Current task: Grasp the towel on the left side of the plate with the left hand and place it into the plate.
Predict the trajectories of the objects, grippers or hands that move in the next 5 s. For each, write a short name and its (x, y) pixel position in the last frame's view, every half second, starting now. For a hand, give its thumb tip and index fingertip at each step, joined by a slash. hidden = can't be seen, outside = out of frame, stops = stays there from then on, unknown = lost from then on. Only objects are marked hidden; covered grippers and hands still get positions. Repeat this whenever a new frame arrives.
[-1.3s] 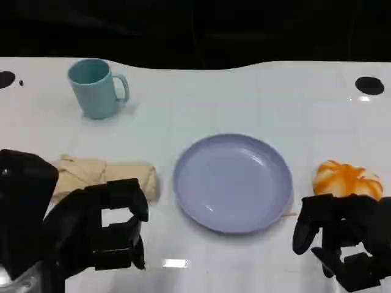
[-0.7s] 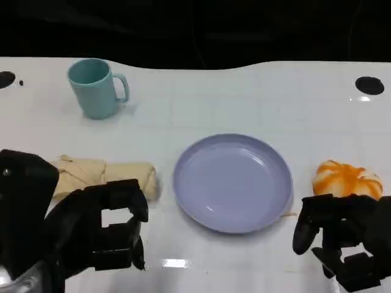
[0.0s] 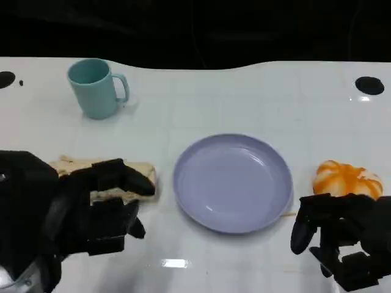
rolled beige towel: (101, 181) (101, 181) (101, 181) (103, 179) (105, 177) (106, 175) (132, 153) (176, 154) (222, 170) (229, 181) (232, 170)
left robot hand: (136, 202)/(153, 192) (136, 203)/(143, 146) (116, 199)/(130, 132) (112, 196)/(125, 138) (113, 193)/(122, 148) (114, 191)/(119, 159) (137, 171)/(141, 135) (177, 174)/(184, 136) (216, 188)/(233, 148) (207, 192)/(245, 140) (194, 187)/(230, 141)

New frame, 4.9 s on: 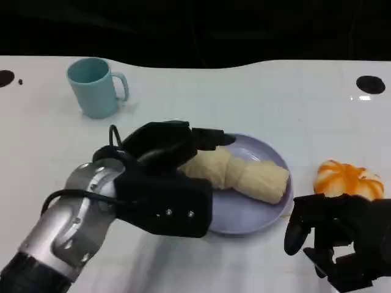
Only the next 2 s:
left robot hand: (195, 189)/(235, 139) (192, 179)/(211, 146) (149, 194)/(164, 187) (139, 207)/(149, 204) (137, 219)/(142, 215)
right robot hand: (304, 250)/(290, 253) (303, 248)/(289, 252) (303, 248)/(288, 252) (306, 248)/(293, 251) (312, 248)/(298, 251)

